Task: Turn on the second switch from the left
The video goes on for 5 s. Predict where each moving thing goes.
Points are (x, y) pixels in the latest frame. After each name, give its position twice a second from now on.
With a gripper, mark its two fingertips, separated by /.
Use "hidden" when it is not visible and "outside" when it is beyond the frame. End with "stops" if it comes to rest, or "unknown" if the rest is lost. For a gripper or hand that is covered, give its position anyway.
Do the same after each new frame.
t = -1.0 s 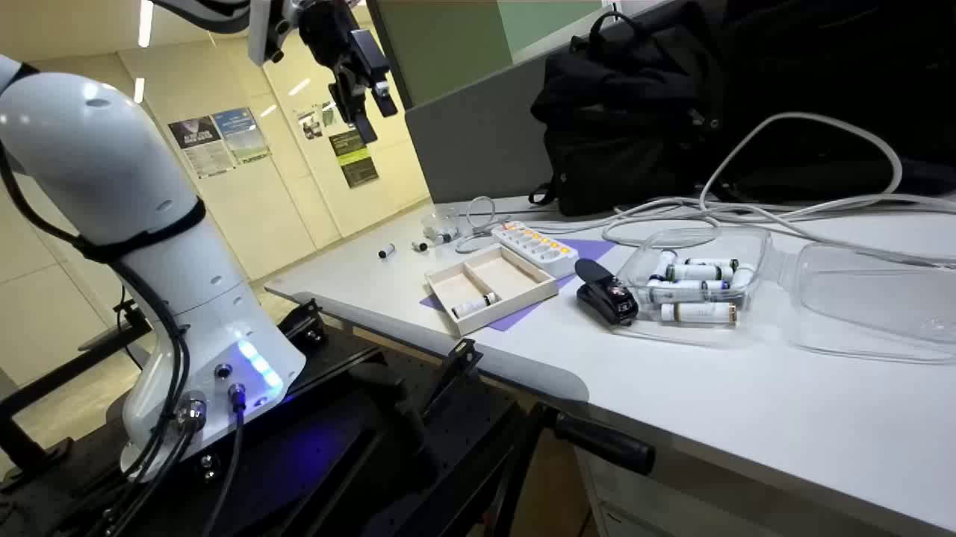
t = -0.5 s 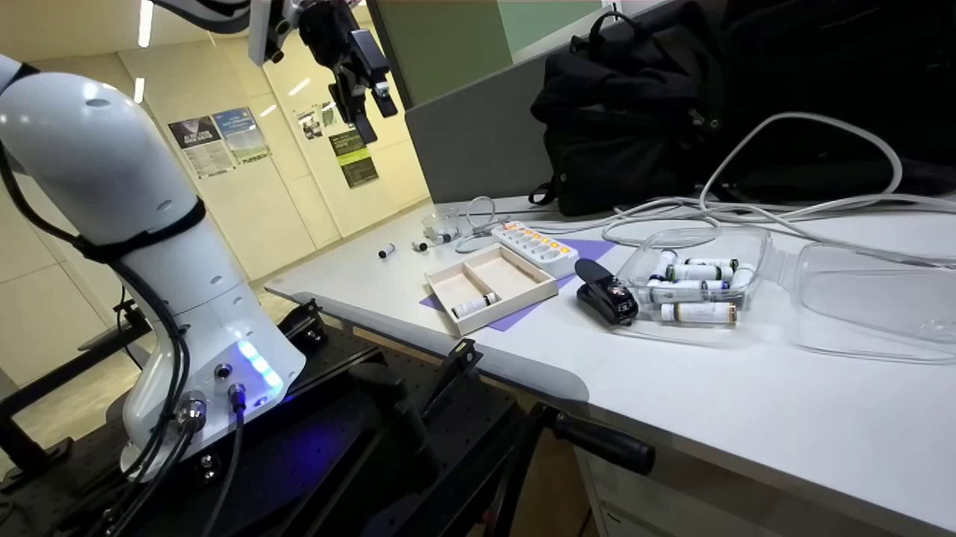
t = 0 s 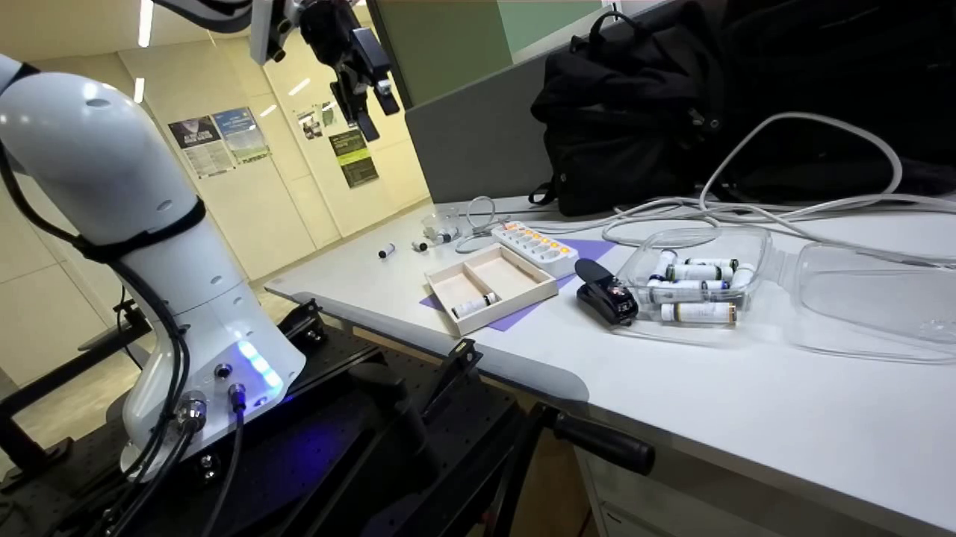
gripper: (395, 112)/(376, 137) (453, 87)/(433, 101) (502, 116)/(487, 118) (511, 160)/(508, 160) (512, 162)/(512, 162) (512, 162)/(512, 162) (512, 162)/(512, 162) (514, 169)/(514, 169) (515, 188)/(515, 188) (509, 208)/(509, 208) (516, 217)/(516, 217)

